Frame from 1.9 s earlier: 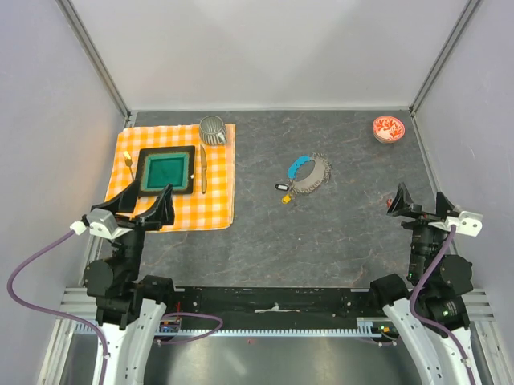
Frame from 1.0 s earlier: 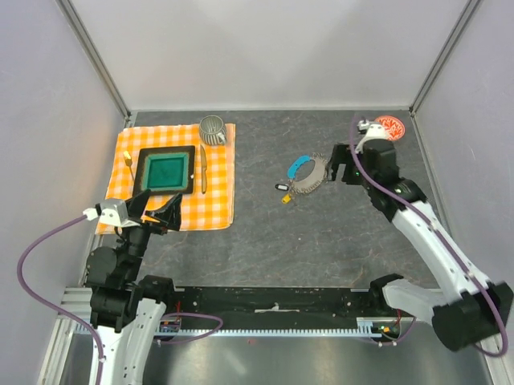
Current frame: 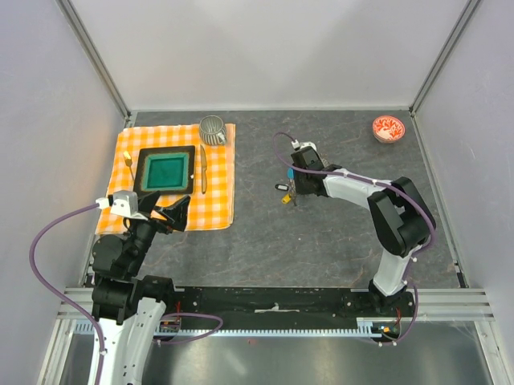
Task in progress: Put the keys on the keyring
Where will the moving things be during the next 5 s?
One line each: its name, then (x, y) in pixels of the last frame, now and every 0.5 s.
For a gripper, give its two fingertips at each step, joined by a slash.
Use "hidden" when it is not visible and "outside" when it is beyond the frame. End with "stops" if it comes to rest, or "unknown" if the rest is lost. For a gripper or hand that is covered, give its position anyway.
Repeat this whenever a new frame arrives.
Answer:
large metal keyring with blue handle: (308, 174) (294, 192) (288, 214) (287, 217) (287, 217) (285, 218) (278, 218) (274, 217) stops
robot's left gripper: (160, 191)/(187, 194) (165, 191)/(191, 196) (195, 191)/(214, 198) (244, 209)/(261, 215) (271, 206)/(290, 214) (276, 216)/(294, 224) (271, 224)/(289, 230) (262, 216)/(281, 223) (231, 201)/(253, 210) (221, 204)/(244, 213) (220, 203)/(243, 211)
robot's right gripper: (301, 188)/(306, 187) (298, 205)/(298, 205) (300, 234)/(305, 231) (316, 220)/(322, 220) (314, 216)/(320, 216) (309, 215)/(314, 215) (293, 216)/(298, 216) (295, 217)/(302, 216) (291, 210)/(298, 205) (291, 209)/(296, 201) (288, 210)/(291, 202)

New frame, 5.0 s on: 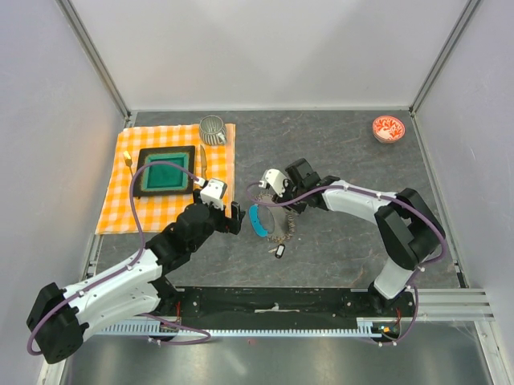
large metal keyring with blue handle: (272, 217) (272, 217) (272, 217) (272, 217) (272, 217) (272, 217) (273, 216) (274, 215) (277, 201) (281, 219) (274, 235)
robot's left gripper: (220, 203)/(243, 211) (220, 203)/(243, 211) (220, 204)/(243, 212) (220, 204)/(243, 212) (220, 205)/(244, 213) (220, 205)/(244, 213) (220, 204)/(244, 213) (220, 204)/(244, 213) (228, 201)/(250, 211) (244, 195)/(261, 213) (263, 201)/(274, 222)
robot's right gripper: (288, 210)/(291, 202) (287, 208)/(290, 202) (286, 208)/(289, 202) (282, 201)/(287, 196) (289, 206)/(293, 205) (285, 205)/(288, 205) (286, 204)/(289, 204) (286, 203)/(286, 203) (284, 190)/(284, 190) (286, 202)/(286, 202) (280, 218)/(280, 218)

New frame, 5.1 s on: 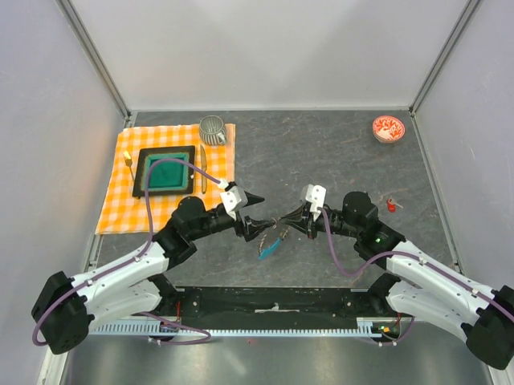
large metal keyring with blue handle: (273, 237) (279, 230) (287, 220) (282, 234) (281, 238) stops
robot's left gripper: (265, 200)/(274, 221) (274, 207)/(280, 228) (283, 223)/(286, 236) (281, 245)/(283, 255) (274, 228)/(279, 242) (270, 221)/(273, 231) (277, 230)/(278, 235) (278, 234)/(278, 234) (276, 230)/(276, 230) (275, 226)/(275, 226) (276, 226)/(276, 226)
robot's right gripper: (280, 219)/(280, 219) (280, 215)/(280, 215) (283, 207)/(283, 207) (284, 223)/(284, 223) (282, 226)/(282, 226) (281, 229)/(281, 229) (280, 232)/(280, 232) (280, 233)/(280, 233) (282, 224)/(288, 212) (280, 226)/(285, 216) (279, 225)/(283, 217)

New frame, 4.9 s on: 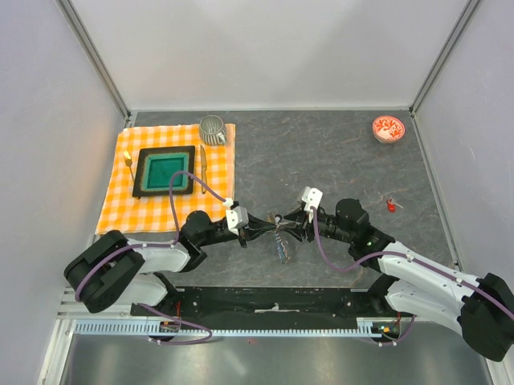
large metal keyring with blue handle: (279, 238) (279, 239) (276, 239) (274, 239) (271, 239) stops
robot's right gripper: (279, 226)/(283, 217) (278, 228)/(281, 221) (278, 228)/(281, 221) (294, 207)/(306, 199) (355, 195)/(370, 198) (387, 185)/(399, 187) (389, 197)/(397, 197) (389, 200)/(394, 200) (390, 199)/(393, 199) stops

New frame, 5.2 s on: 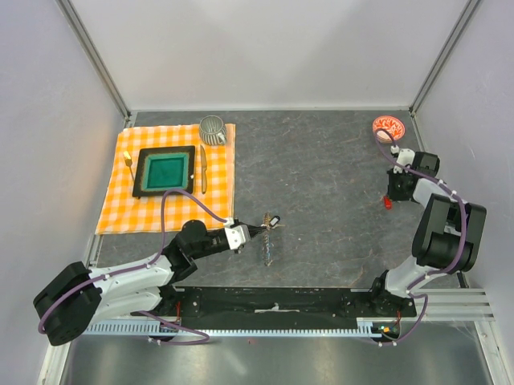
large metal keyring with blue handle: (267, 239) (268, 239) (268, 240) (271, 244) (280, 240) (282, 242) (284, 244) stops
key with red tag: (389, 201) (347, 187) (323, 205) (299, 226) (295, 233) (292, 235) (289, 238) (288, 239) (287, 240) (287, 240) hidden
robot's left gripper: (267, 228)/(267, 228) (267, 229)/(267, 229) (268, 231)/(268, 231) (270, 231)/(270, 231) (278, 230)/(278, 230) (281, 233)/(281, 233) stops
robot's right gripper: (388, 195)/(388, 195) (352, 180)/(352, 180) (322, 199)/(322, 199) (301, 222)/(301, 222) (296, 231)/(296, 231) (294, 232)/(294, 232) (293, 234)/(293, 234) stops

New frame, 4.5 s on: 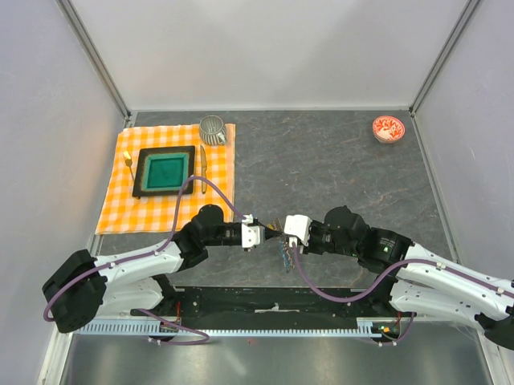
key with red tag: (287, 240) hidden hidden hidden hidden hidden hidden hidden hidden (285, 250) (286, 251)

